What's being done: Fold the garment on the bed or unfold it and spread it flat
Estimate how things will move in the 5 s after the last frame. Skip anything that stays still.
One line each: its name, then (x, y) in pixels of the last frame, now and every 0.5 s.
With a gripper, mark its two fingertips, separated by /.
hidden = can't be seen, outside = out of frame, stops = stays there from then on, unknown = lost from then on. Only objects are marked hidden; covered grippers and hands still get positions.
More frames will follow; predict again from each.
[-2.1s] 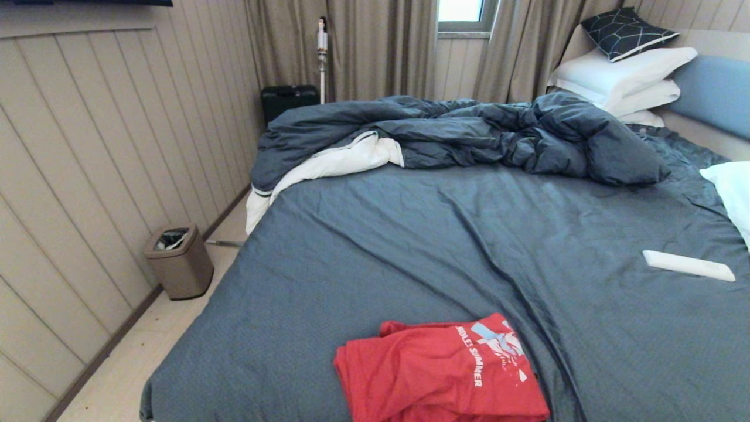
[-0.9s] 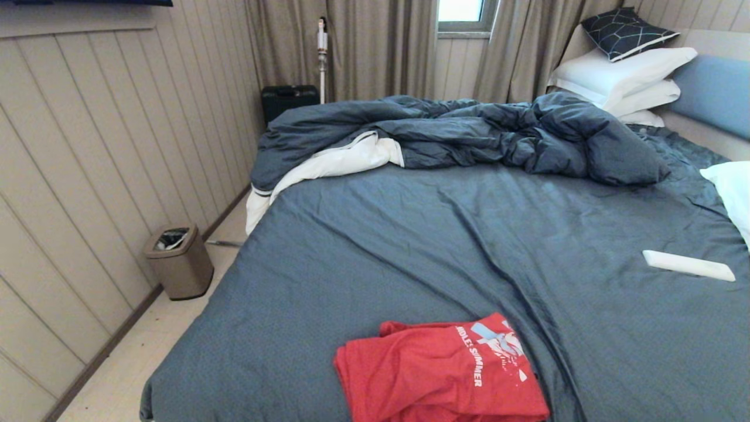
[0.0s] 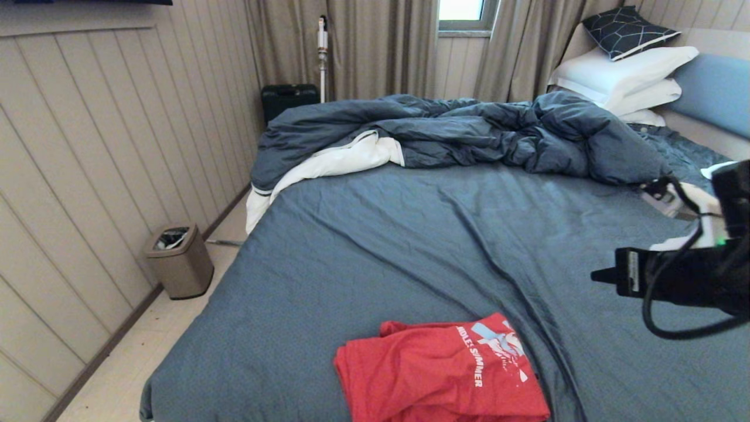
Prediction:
robot's right gripper: (590, 279)/(592, 280) (532, 295)/(534, 296) (519, 312)/(521, 313) (501, 310)/(503, 310) (488, 307)/(513, 308) (480, 322)/(520, 322) (482, 355)/(528, 350) (492, 363)/(542, 356) (482, 361)/(531, 351) (440, 340)/(491, 311) (402, 380)/(448, 336)

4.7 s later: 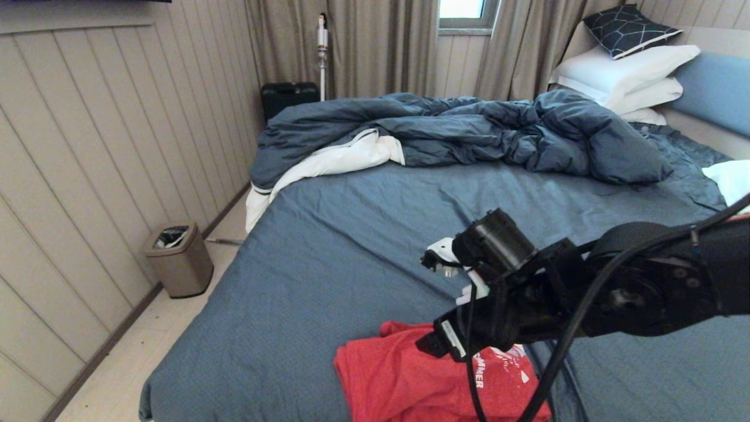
red T-shirt: (441, 376) (441, 376) (441, 376) (441, 376) (443, 375) (448, 364) (467, 350) (488, 333) (500, 320) stops
robot's right gripper: (422, 349)/(472, 314) (400, 393)/(445, 344) (397, 403)/(440, 353) (401, 395)/(427, 363) (414, 370)/(417, 366) (428, 320)/(432, 318) (480, 286)/(484, 284) (516, 261)/(520, 260) (512, 257)/(532, 255) (511, 258)/(551, 255) (535, 282)/(587, 282)

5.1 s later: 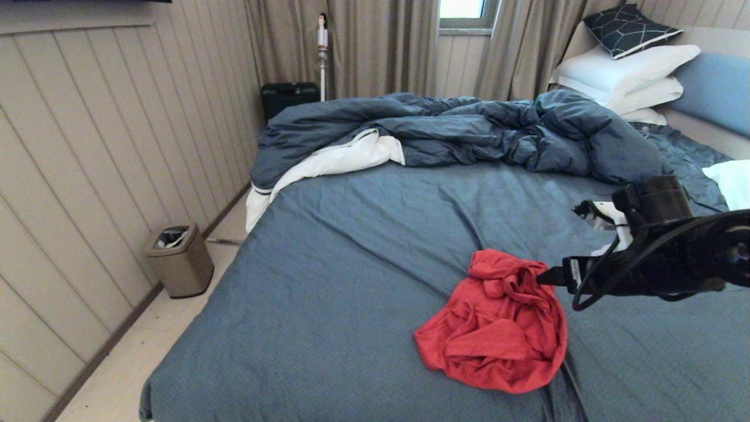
red T-shirt: (498, 325) (498, 325) (498, 325) (498, 325) (500, 324) (502, 324) (526, 329) (553, 335) stops
robot's left gripper: outside (91, 405)/(92, 405) (281, 279)/(282, 280) (397, 297)/(398, 297) (425, 321)/(426, 322) (433, 327)/(434, 327) (436, 328)/(437, 329) (434, 326)/(436, 326) (428, 321)/(429, 321) (419, 326)/(420, 326) (452, 363)/(453, 363)
robot's right gripper: (539, 283)/(592, 284) (555, 281)/(613, 285) (553, 282)/(611, 285) (542, 292)/(598, 294) (527, 297)/(579, 299) (536, 296)/(560, 298) (594, 296)/(598, 297) (629, 321)/(643, 323) (615, 305)/(658, 313) (578, 300)/(625, 312) (555, 298)/(604, 310)

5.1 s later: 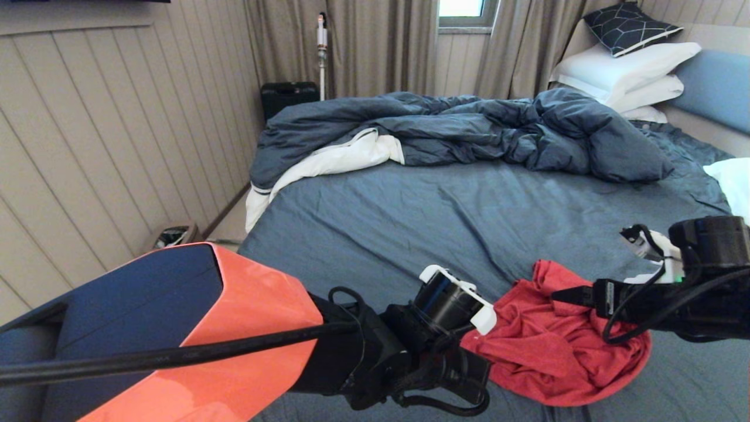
red T-shirt: (553, 336) (553, 336) (550, 336) (546, 336) (535, 331) (481, 312) (441, 318) (428, 325) stops
robot's left gripper: (454, 363)/(455, 364) (409, 356)/(411, 357) (278, 409)/(280, 409) (206, 411)/(208, 412) (203, 413)/(204, 413) (208, 409)/(209, 410) (208, 411)/(209, 411) (208, 412)/(209, 412) (211, 404)/(212, 404) (248, 352)/(249, 352) (321, 318)/(322, 318)
robot's right gripper: (550, 300)/(600, 311) (512, 320)/(562, 321) (498, 337)/(549, 333) (501, 344)/(526, 339) (494, 310)/(497, 309) (431, 280)/(434, 279) (384, 304)/(387, 303) (372, 312)/(397, 298) (408, 286)/(434, 276) (493, 295)/(494, 295) (497, 310)/(513, 308)

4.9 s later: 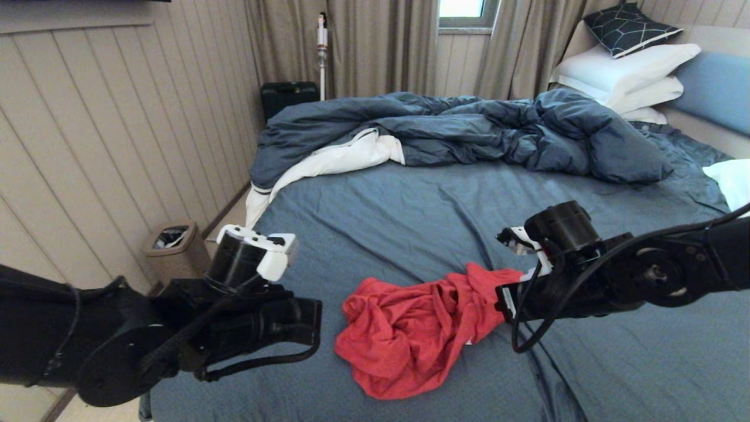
red T-shirt: (424, 327) (424, 327) (423, 327) (423, 327) (428, 330) (470, 352) (484, 360) (486, 359) (488, 363) stops
robot's left gripper: (311, 317)/(313, 317) (340, 323)/(341, 324) (345, 332)/(347, 333) (347, 337)/(348, 337) stops
robot's right gripper: (501, 310)/(511, 308) (477, 302)/(512, 296) (453, 297)/(497, 288) (465, 306)/(490, 301) (506, 313)/(508, 313) (580, 379)/(582, 379) (593, 388)/(595, 388) (601, 369)/(603, 369) (591, 368)/(594, 368) (573, 366)/(604, 364) (552, 337)/(605, 337)

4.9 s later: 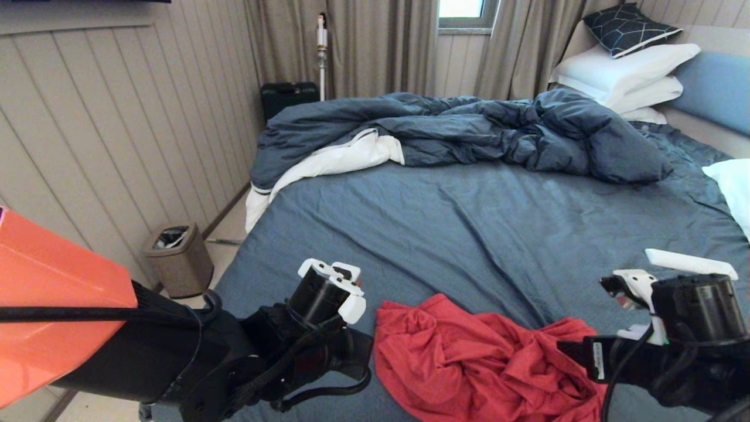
red T-shirt: (490, 368) (491, 368) (492, 368) (492, 368) (492, 368) (492, 368) (499, 365) (461, 344) (430, 334) (408, 331) (391, 328)
robot's left gripper: (349, 340)/(350, 340) (355, 332)/(356, 332) (408, 357)/(409, 358) (432, 371)/(440, 377) (411, 359)/(451, 389) (420, 363)/(447, 384) (416, 337)/(418, 338) (359, 278)/(361, 279) (292, 286)/(294, 287) (280, 298)/(282, 299) (282, 297)/(284, 298)
robot's right gripper: (560, 345)/(609, 344) (512, 312)/(568, 311) (493, 309)/(548, 308) (496, 317)/(551, 318) (500, 319)/(556, 321) (500, 319)/(557, 320) (500, 318)/(556, 319) (496, 310)/(551, 311) (481, 301)/(535, 301) (426, 312)/(476, 302) (403, 335)/(451, 318)

